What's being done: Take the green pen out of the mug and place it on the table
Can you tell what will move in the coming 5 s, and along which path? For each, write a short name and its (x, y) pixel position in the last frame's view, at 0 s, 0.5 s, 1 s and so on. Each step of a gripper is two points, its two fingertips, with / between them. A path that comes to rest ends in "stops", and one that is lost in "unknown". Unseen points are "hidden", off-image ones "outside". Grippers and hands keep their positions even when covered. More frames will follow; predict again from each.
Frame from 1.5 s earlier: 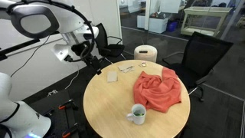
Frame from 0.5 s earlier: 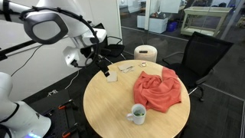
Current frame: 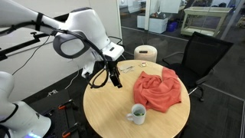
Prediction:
gripper: (121, 86)/(119, 75) (124, 93)/(126, 82) (124, 94)/(126, 82) (124, 99)/(129, 87) (127, 106)/(134, 94) (127, 105)/(134, 94) (126, 107)/(133, 96) (131, 110)/(137, 100) (136, 110)/(139, 104) (139, 110)/(141, 105) (139, 111)/(142, 106)

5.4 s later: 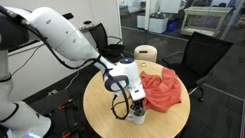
green pen: (139, 115) (139, 115) (139, 115) (140, 115) (140, 115) (140, 114) (138, 110) (135, 105) (128, 94) (118, 84) (110, 81)
gripper: (140, 112)/(142, 107) (140, 113)/(142, 109) (140, 114)/(143, 110) (142, 115)/(144, 111) (143, 115)/(144, 113) (143, 113)/(143, 112) (141, 111)/(142, 110) (139, 105)/(139, 103) (131, 91)/(131, 89) (119, 81)/(119, 79) (112, 79)/(112, 78)

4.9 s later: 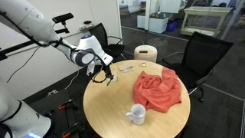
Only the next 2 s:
green pen: (110, 80) (110, 84) (111, 87) (111, 89) (112, 90)
gripper: (112, 79)/(112, 77) (113, 82)/(113, 81) (113, 85)/(113, 84) (114, 86)/(113, 85) (116, 87)/(113, 83)

